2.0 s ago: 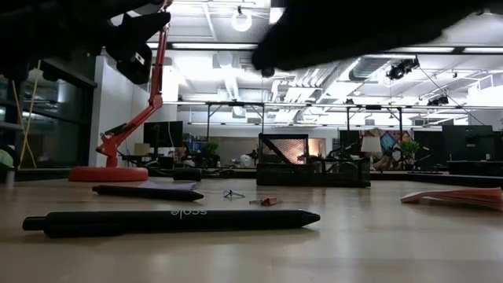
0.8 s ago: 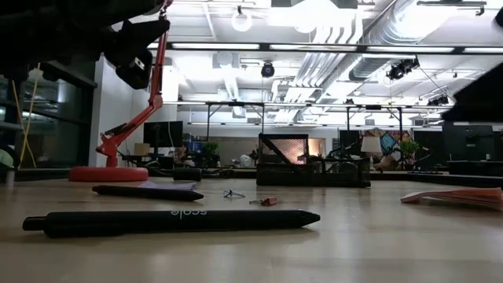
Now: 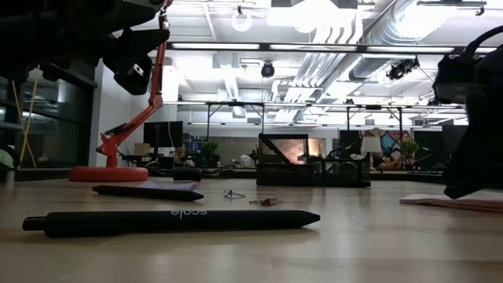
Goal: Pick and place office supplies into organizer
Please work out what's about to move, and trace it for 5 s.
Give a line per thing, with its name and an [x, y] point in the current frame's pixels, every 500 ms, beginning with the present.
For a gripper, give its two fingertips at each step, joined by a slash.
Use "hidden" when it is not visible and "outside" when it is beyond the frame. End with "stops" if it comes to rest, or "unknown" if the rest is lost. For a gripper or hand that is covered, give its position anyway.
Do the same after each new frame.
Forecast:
pink sticky note pad: [460, 202] [457, 204] [436, 204] [410, 197] [410, 197] [409, 197] [406, 196] [402, 196] [397, 198] stops
robot's left gripper: [167, 23]/[155, 6] [167, 24]/[155, 7] [167, 27]/[155, 11] [167, 31]/[156, 15] [167, 36]/[155, 20] [167, 36]/[155, 20] [167, 36]/[155, 20] [167, 37]/[155, 22] stops
robot's right gripper: [443, 183]/[448, 195] [449, 172]/[451, 192] [413, 201]/[418, 206] [372, 172]/[380, 173] [388, 161]/[399, 161] [395, 177]/[406, 180] [395, 203]/[408, 197] [396, 203]/[408, 199] [372, 155]/[386, 155] [384, 184]/[399, 176] [390, 196]/[403, 186]

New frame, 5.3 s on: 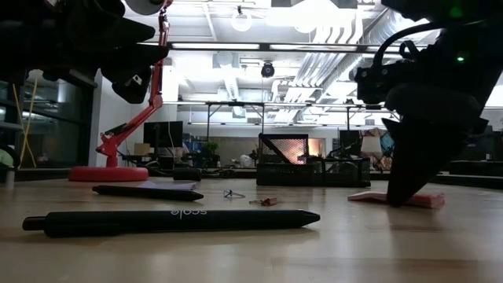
pink sticky note pad: [397, 199] [392, 199] [390, 198] [389, 197] [391, 197] [378, 197] [369, 196] [357, 187] [347, 173] [346, 155] [345, 141]
robot's right gripper: [393, 209]/[409, 197] [385, 208]/[401, 196] [381, 198]/[396, 188] [383, 193]/[397, 181] [397, 202]/[411, 190] [390, 211]/[402, 201] [373, 203]/[387, 196] [356, 194]/[374, 187] [333, 175]/[356, 171] [324, 153]/[355, 154] [324, 127]/[355, 130]

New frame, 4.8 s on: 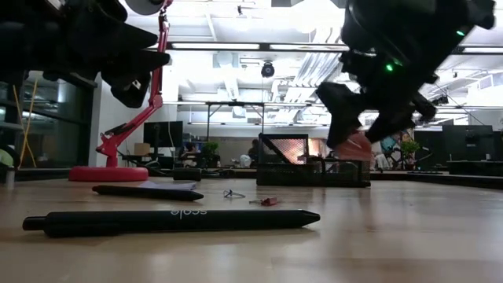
pink sticky note pad: [349, 147] [339, 132] [336, 141] [335, 155] [334, 164] [334, 166] [333, 166] [332, 167] [333, 169] [337, 176] [338, 178]
robot's left gripper: [168, 47]/[157, 32] [168, 44]/[158, 29] [168, 44]/[158, 29] [168, 44]/[158, 28] [168, 44]/[158, 28] [168, 47]/[158, 31] [169, 49]/[159, 34] [169, 51]/[160, 37] [170, 53]/[160, 39] [171, 58]/[162, 44] [170, 64]/[161, 50]
robot's right gripper: [329, 144]/[360, 144] [319, 130]/[349, 133] [320, 140]/[349, 144] [321, 158]/[351, 158] [315, 161]/[348, 162] [323, 164]/[353, 159] [342, 162]/[359, 154] [341, 151]/[343, 149] [334, 153]/[335, 153] [332, 158]/[332, 158] [321, 126]/[321, 126]

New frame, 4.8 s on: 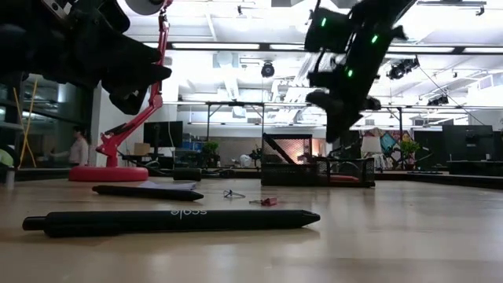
robot's right gripper: [329, 142]/[329, 142] [323, 101]/[323, 101] [317, 134]/[321, 138] [285, 168]/[302, 176] [276, 182]/[294, 186] [272, 172]/[289, 173] [264, 189]/[281, 185] [259, 200]/[277, 195] [260, 203]/[275, 200] [265, 201]/[269, 200] [256, 175]/[261, 174]

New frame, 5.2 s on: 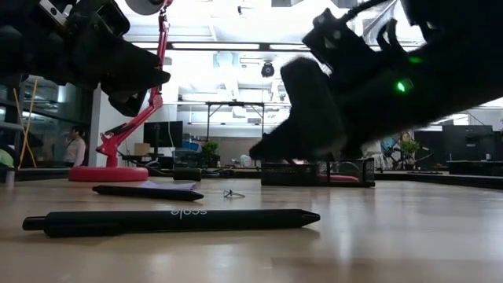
robot's right gripper: [252, 152]/[257, 152] [268, 98]/[272, 100] [292, 147]/[295, 147] [291, 151]/[296, 152] [279, 147]/[290, 149] [261, 139]/[272, 142] [233, 130]/[239, 139] [223, 155]/[228, 156] [226, 166]/[233, 167] [217, 186]/[226, 180] [218, 203]/[227, 197]

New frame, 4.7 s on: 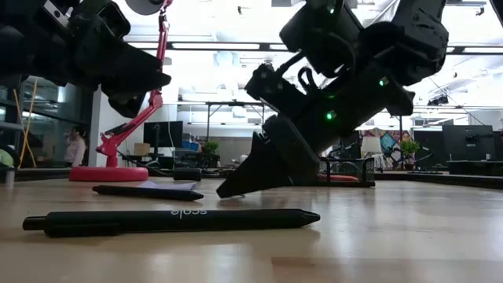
blue binder clip: [233, 194] [233, 194] [233, 194] [233, 194] [231, 194] [233, 195] hidden hidden hidden hidden [292, 179]
robot's right gripper: [220, 192]/[228, 185] [220, 207]/[228, 203] [233, 219]/[238, 216] [239, 226]/[243, 221] [238, 223]/[240, 222] [229, 198]/[231, 198] [236, 148]/[239, 149] [270, 134]/[273, 135] [284, 150]/[287, 150] [283, 148]/[290, 148] [269, 151]/[279, 151]

